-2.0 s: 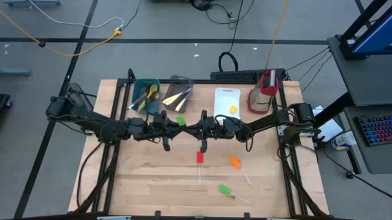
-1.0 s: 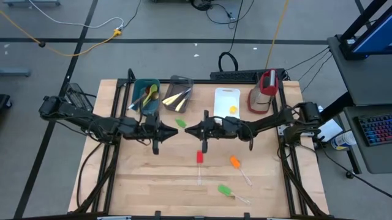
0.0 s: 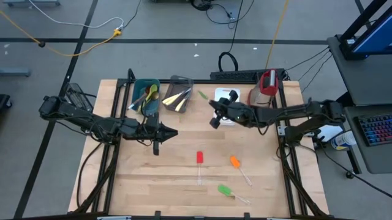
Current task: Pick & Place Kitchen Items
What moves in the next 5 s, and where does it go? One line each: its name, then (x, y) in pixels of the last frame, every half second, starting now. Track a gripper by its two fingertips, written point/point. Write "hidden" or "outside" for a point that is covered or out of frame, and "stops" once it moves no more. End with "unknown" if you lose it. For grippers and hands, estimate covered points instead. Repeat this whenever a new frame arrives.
green spatula with clear handle: (210, 102) (219, 95) (227, 95) (230, 104) (230, 109) (230, 110) stops
robot's right gripper: (210, 102)/(210, 102) (220, 97)/(220, 97) (227, 98)/(227, 98) (227, 103)/(227, 103) (228, 108)/(230, 107) (227, 108)/(230, 106) (219, 112)/(222, 109) (223, 115)/(225, 112) (225, 110)/(228, 107) (223, 118)/(224, 114) (225, 113)/(227, 110)

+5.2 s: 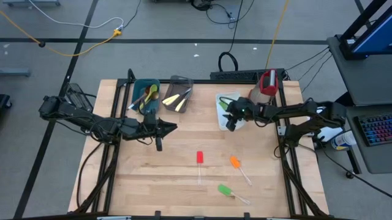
orange spatula with clear handle: (241, 170) (241, 170) (241, 170) (241, 170) (241, 170) (241, 170) (241, 170) (242, 171) (241, 171) (239, 171) (234, 155)
robot's right gripper: (223, 114)/(225, 110) (217, 111)/(219, 106) (216, 134)/(217, 127) (214, 161)/(216, 154) (233, 168)/(236, 164) (233, 163)/(237, 158) (232, 160)/(235, 156) (231, 163)/(233, 159) (234, 160)/(234, 160) (231, 160)/(231, 160) (227, 144)/(227, 144)

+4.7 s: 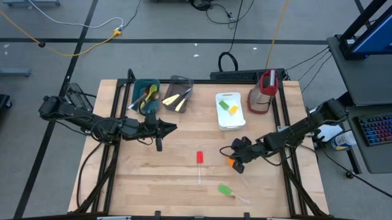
orange spatula with clear handle: (238, 171) (232, 144) (232, 121) (229, 115) (229, 114) (230, 113) (230, 113) (230, 114) (231, 117) stops
robot's right gripper: (230, 158)/(230, 158) (226, 131)/(226, 131) (228, 105)/(228, 105) (227, 100)/(227, 100) (227, 101)/(227, 101) (230, 98)/(230, 98) (232, 95)/(232, 95) (231, 101)/(231, 101) (232, 103)/(234, 102) (231, 104)/(235, 101) (226, 104)/(230, 100)

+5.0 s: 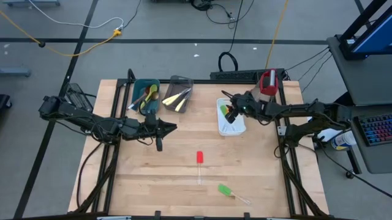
robot's right gripper: (226, 104)/(230, 100) (219, 108)/(223, 102) (213, 126)/(215, 118) (215, 151)/(215, 142) (208, 170)/(208, 160) (211, 187)/(211, 178) (221, 188)/(222, 179) (220, 193)/(221, 183) (225, 189)/(226, 182) (226, 184)/(226, 184) (222, 179)/(222, 179)

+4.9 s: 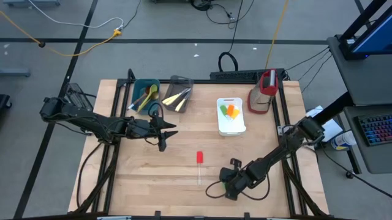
green spatula with clear handle: (236, 189) hidden hidden hidden hidden hidden hidden (234, 114) (234, 117) stops
robot's right gripper: (224, 181)/(224, 181) (223, 172)/(223, 172) (223, 164)/(223, 164) (223, 153)/(223, 153) (222, 139)/(222, 139) (222, 126)/(222, 126) (225, 107)/(225, 107) (230, 96)/(230, 96) (232, 103)/(232, 103) stops

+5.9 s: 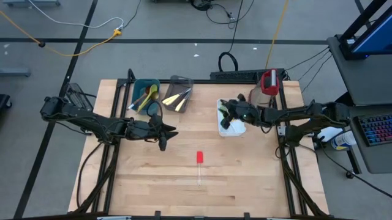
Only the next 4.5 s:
red spatula with clear handle: (200, 167) (200, 167) (200, 167) (200, 167) (200, 167) (200, 167) (200, 167) (200, 167) (202, 164) (209, 150)
robot's left gripper: (177, 128)/(178, 132) (177, 129)/(179, 133) (177, 128)/(179, 133) (175, 136)/(176, 142) stops
robot's right gripper: (219, 107)/(221, 103) (210, 134)/(211, 127) (199, 152)/(201, 144) (198, 156)/(201, 150) (200, 153)/(203, 149) (200, 157)/(204, 153) (199, 156)/(201, 154) (200, 155)/(200, 155) (198, 152)/(198, 152) (202, 142)/(202, 142)

